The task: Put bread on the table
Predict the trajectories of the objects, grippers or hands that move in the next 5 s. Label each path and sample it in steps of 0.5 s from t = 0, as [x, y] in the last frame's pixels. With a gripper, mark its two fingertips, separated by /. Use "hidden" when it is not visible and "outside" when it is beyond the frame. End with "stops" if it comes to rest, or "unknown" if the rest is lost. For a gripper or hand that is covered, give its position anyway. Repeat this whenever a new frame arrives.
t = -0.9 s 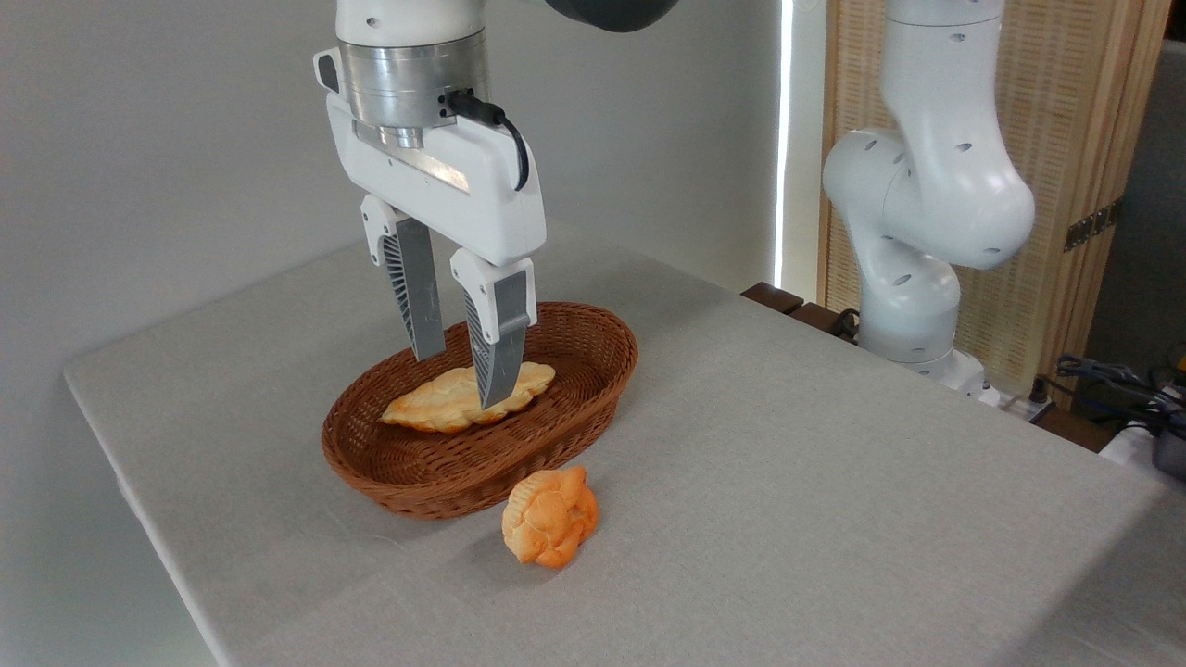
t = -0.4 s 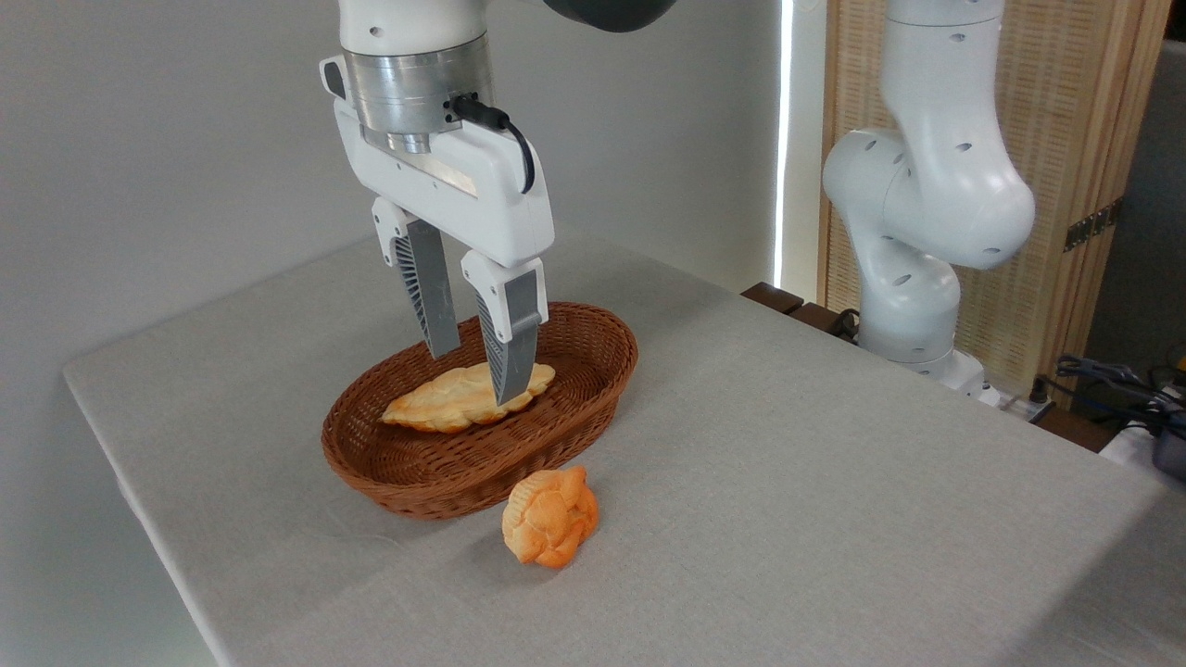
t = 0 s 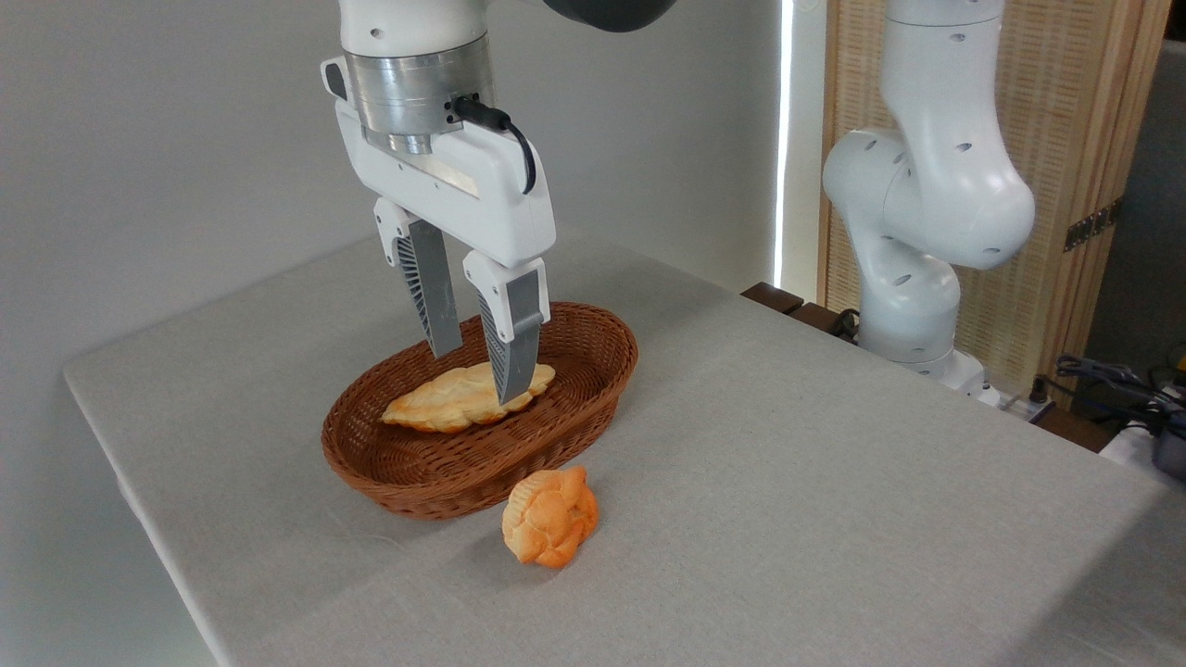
robot gripper: [448, 354]/[513, 400] [448, 354]/[513, 400] [451, 352]/[516, 400] [453, 350]/[518, 399] [454, 350]/[519, 398] [454, 350]/[519, 398] [457, 352]/[508, 399] [461, 354]/[494, 400] [466, 364]/[490, 408] [470, 376]/[492, 418] [474, 386]/[492, 421]

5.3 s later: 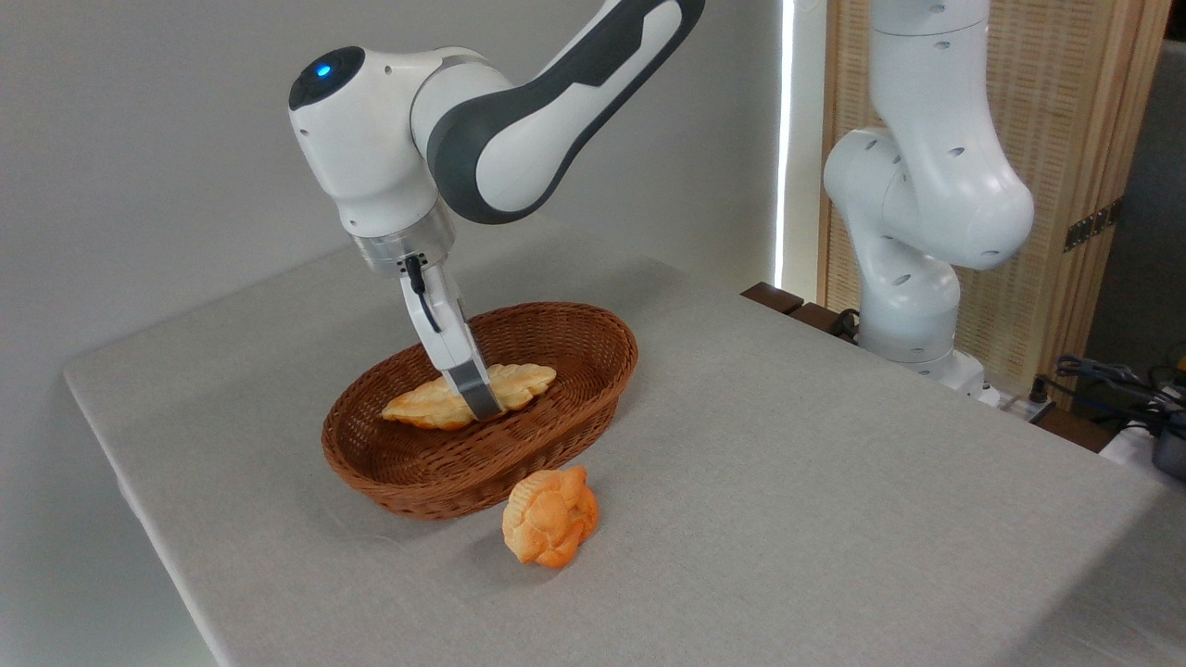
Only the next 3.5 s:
long golden leaf-shaped bread: [467, 396] [466, 387] [464, 378] [477, 383] [544, 444] [609, 513] [653, 596] [658, 600]
robot gripper: [476, 389]/[491, 417] [475, 378]/[488, 404] [474, 367]/[486, 390] [485, 368]/[499, 391] [548, 420]/[578, 449] [596, 461]/[647, 499] [556, 435]/[633, 489] [430, 337]/[484, 387]

